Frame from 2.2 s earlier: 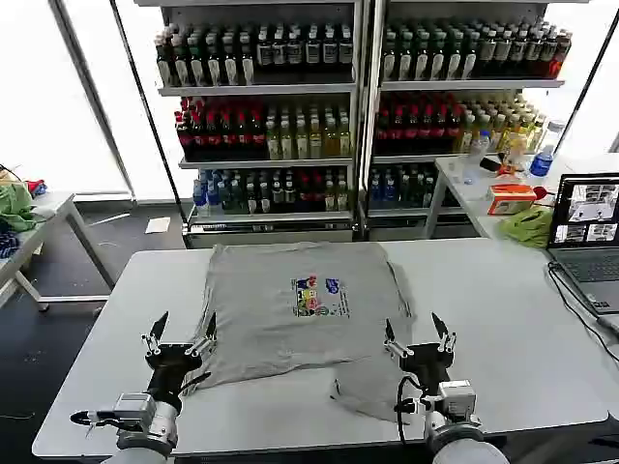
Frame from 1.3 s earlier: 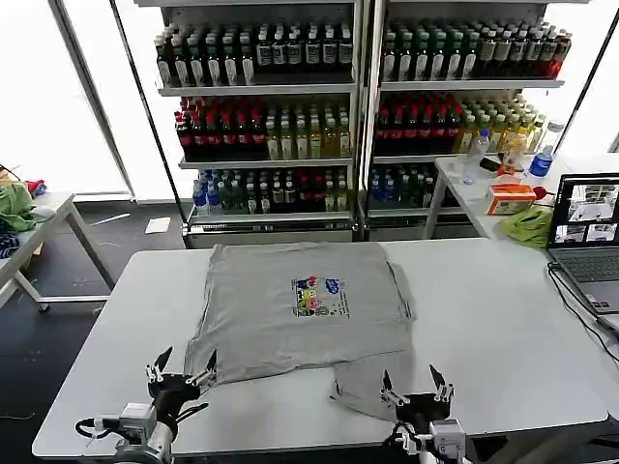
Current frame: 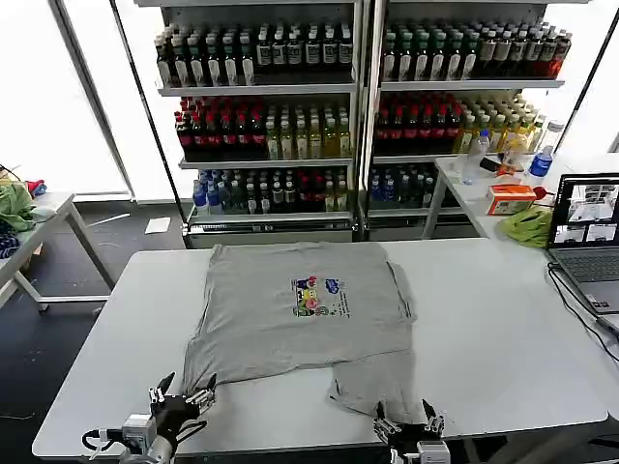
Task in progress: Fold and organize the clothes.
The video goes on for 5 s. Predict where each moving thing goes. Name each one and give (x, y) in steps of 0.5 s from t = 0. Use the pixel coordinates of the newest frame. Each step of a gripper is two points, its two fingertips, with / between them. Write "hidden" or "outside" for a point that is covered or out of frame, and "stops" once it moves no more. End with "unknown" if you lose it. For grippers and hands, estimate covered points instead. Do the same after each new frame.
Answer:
gray printed T-shirt: (307, 315) (307, 315) (307, 315) (307, 314) (306, 309) (304, 296) (303, 288) stops
robot's left gripper: (180, 375)/(216, 376) (199, 379)/(200, 379) (200, 384)/(200, 384) (202, 379)/(202, 379) (208, 355)/(208, 355) (210, 318)/(210, 318) (215, 291)/(215, 291) (201, 287)/(231, 285) (201, 290)/(230, 288) (190, 295)/(220, 293) (186, 302)/(217, 301)
robot's right gripper: (378, 401)/(415, 398) (392, 401)/(392, 401) (394, 395)/(394, 395) (391, 379)/(391, 379) (394, 338)/(394, 338) (390, 293)/(390, 293) (384, 261)/(384, 261) (362, 255)/(392, 251) (359, 258)/(388, 258) (369, 258)/(399, 261) (390, 282)/(423, 284)

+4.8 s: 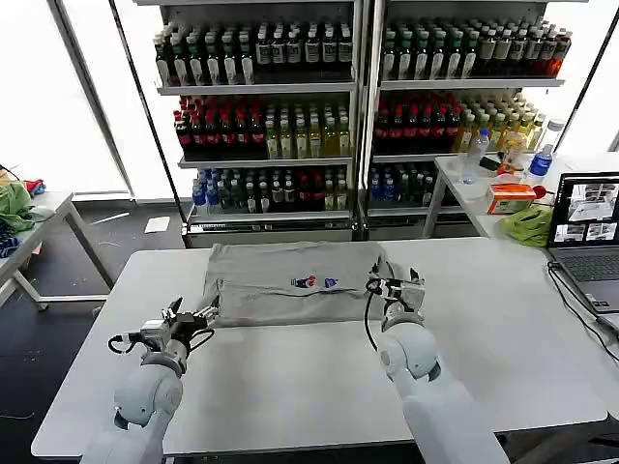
gray printed T-shirt: (302, 284) (302, 284) (302, 284) (302, 284) (302, 284) (302, 285) (303, 287) (304, 292) (308, 305) (313, 327) (317, 351)
robot's left gripper: (187, 300)/(218, 298) (187, 305)/(218, 305) (187, 307)/(218, 306) (188, 312)/(219, 312) (201, 317)/(201, 317) (208, 327)/(208, 327) (209, 328)/(209, 328) (207, 325)/(207, 325) (201, 336)/(201, 336) (197, 365)/(197, 365) (198, 409)/(198, 409)
robot's right gripper: (384, 271)/(415, 274) (399, 297)/(431, 298) (397, 304)/(429, 305) (396, 304)/(428, 304) (403, 313)/(410, 313) (405, 320)/(405, 320) (400, 323)/(400, 323) (402, 323)/(402, 323) (413, 330)/(413, 330) (424, 362)/(424, 362) (437, 398)/(437, 398)

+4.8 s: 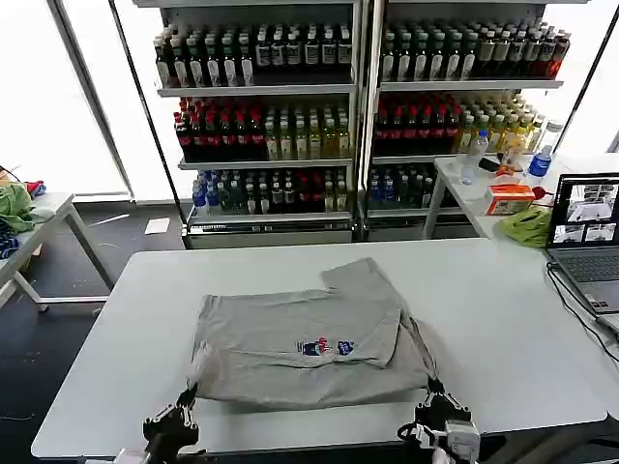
gray printed T-shirt: (315, 344) (320, 362) stops
robot's left gripper: (197, 390)/(197, 390) (188, 419)/(211, 422) (186, 427)/(227, 432) (186, 384)/(227, 389) (190, 325)/(228, 332) (195, 286)/(229, 290) (203, 278)/(234, 281) (201, 286)/(230, 290) (201, 295)/(230, 298) (197, 302)/(226, 305) (205, 310)/(223, 311)
robot's right gripper: (432, 385)/(432, 385) (424, 406)/(465, 408) (433, 402)/(476, 407) (447, 347)/(491, 355) (424, 287)/(462, 285) (414, 248)/(447, 242) (396, 243)/(425, 236) (370, 254)/(397, 249) (366, 265)/(391, 261) (365, 272)/(391, 268) (365, 277)/(390, 273)

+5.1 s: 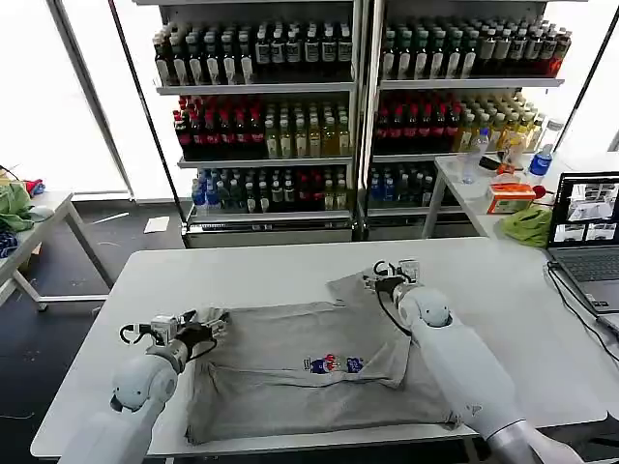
gray printed T-shirt: (321, 365) (321, 365) (321, 366) (321, 366) (321, 365) (321, 363) (321, 372) (320, 381) (321, 388) stops
robot's left gripper: (207, 312)/(221, 313) (217, 320)/(217, 320) (223, 319)/(223, 319) (226, 312)/(226, 312) (225, 303)/(225, 303) (220, 300)/(220, 300) (215, 316)/(215, 316) (214, 342)/(214, 342) (200, 350)/(229, 358) (197, 347)/(230, 357) (188, 341)/(223, 348)
robot's right gripper: (364, 278)/(390, 274) (378, 282)/(378, 282) (378, 285)/(378, 285) (376, 278)/(376, 278) (381, 266)/(381, 266) (383, 264)/(383, 264) (396, 287)/(396, 287) (412, 330)/(412, 330) (419, 357)/(419, 357) (408, 369)/(443, 367) (422, 337)/(459, 337)

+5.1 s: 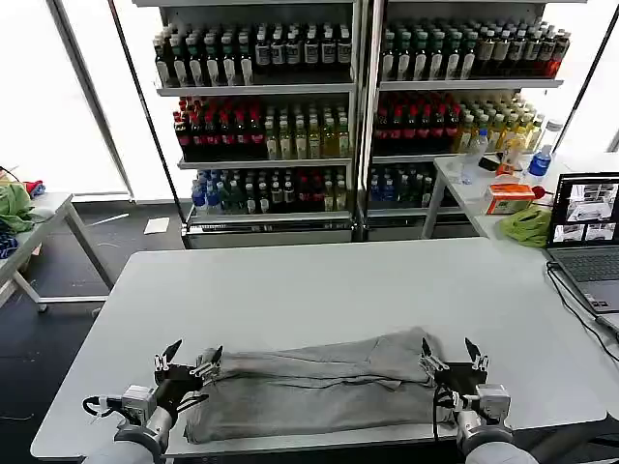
gray printed T-shirt: (321, 389) (321, 389) (321, 389) (319, 388) (297, 384) (196, 368) (143, 359) (144, 359) (166, 361) (172, 361) (174, 362)
robot's left gripper: (187, 343)/(221, 348) (195, 359)/(228, 359) (204, 367)/(223, 366) (217, 376)/(217, 376) (202, 368)/(202, 368) (101, 333)/(101, 333) (13, 299)/(13, 299) (90, 311)/(90, 311) (178, 325)/(178, 325) (211, 329)/(221, 331) (221, 335)/(252, 341)
robot's right gripper: (422, 331)/(459, 331) (420, 316)/(459, 315) (420, 311)/(459, 310) (427, 305)/(466, 304) (431, 294)/(470, 295) (433, 289)/(471, 290) (427, 295)/(465, 296) (429, 303)/(467, 303) (425, 309)/(463, 308) (421, 313)/(458, 312) (416, 314)/(453, 313)

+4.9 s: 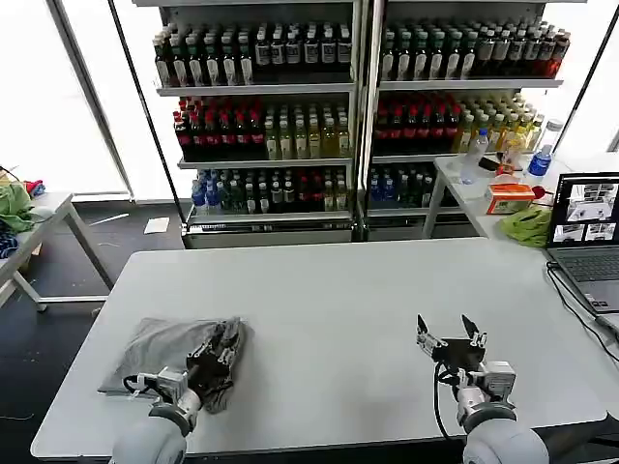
gray printed T-shirt: (174, 362) (174, 362) (174, 362) (174, 362) (174, 362) (174, 362) (171, 360) (150, 355) (135, 347) (148, 330) (160, 313)
robot's left gripper: (216, 333)/(247, 340) (211, 313)/(243, 313) (138, 298)/(170, 294) (111, 331)/(142, 323) (111, 349)/(141, 339) (122, 353)/(153, 344) (145, 346)/(145, 346) (142, 344)/(142, 344) (76, 325)/(76, 325) (55, 302)/(55, 302) (164, 299)/(164, 299)
robot's right gripper: (417, 313)/(455, 313) (410, 312)/(447, 311) (410, 310)/(447, 308) (412, 310)/(449, 309) (412, 313)/(449, 311) (410, 316)/(447, 314) (411, 313)/(448, 312) (411, 309)/(448, 307) (409, 305)/(446, 303) (413, 305)/(449, 304) (418, 310)/(454, 310)

